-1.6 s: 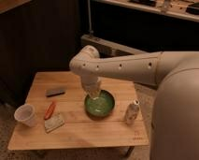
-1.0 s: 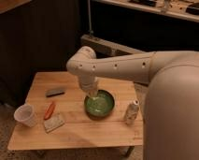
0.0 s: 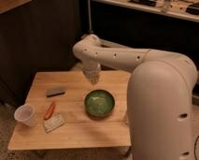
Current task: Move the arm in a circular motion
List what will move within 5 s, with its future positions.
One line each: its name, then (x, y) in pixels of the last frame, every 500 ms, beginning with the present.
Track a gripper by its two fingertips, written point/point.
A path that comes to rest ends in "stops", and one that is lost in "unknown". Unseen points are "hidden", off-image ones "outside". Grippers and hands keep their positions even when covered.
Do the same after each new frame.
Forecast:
robot's right gripper: (90, 87)/(95, 83) (104, 76)/(105, 76) (123, 82)/(124, 82) (128, 98)/(131, 97) (122, 105)/(125, 104) (100, 114)/(107, 111) (82, 114)/(96, 106) (82, 106)/(85, 105) (83, 98)/(84, 98) (84, 95)/(85, 94) (86, 89)/(87, 88)

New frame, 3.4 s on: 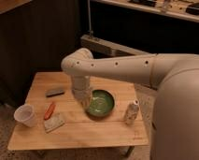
robot's right gripper: (83, 108)/(87, 105) (82, 99)/(83, 98) (83, 97)/(84, 96) (86, 89)/(87, 88) (88, 80)/(89, 79) (107, 70)/(108, 69) (126, 74)/(129, 73) (127, 85)/(128, 85) (120, 97)/(121, 96) (101, 104)/(112, 98) (86, 108)/(104, 97)

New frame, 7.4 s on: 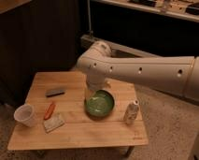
robot's right gripper: (88, 98)/(106, 86) (87, 99)/(106, 86) (86, 99)/(105, 86) (87, 91)/(106, 79) (95, 78)/(114, 69) (115, 78)/(136, 72) (137, 84)/(160, 81) (138, 96)/(162, 92) (125, 102)/(149, 95) (121, 112)/(145, 102) (104, 118)/(127, 105)

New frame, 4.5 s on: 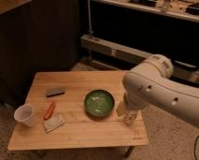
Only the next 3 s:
robot's right gripper: (121, 112)/(145, 102) (104, 118)/(127, 105) (89, 115)/(111, 99) (83, 114)/(104, 98) (86, 103)/(105, 89) (83, 103)/(101, 88) (76, 101)/(94, 86)

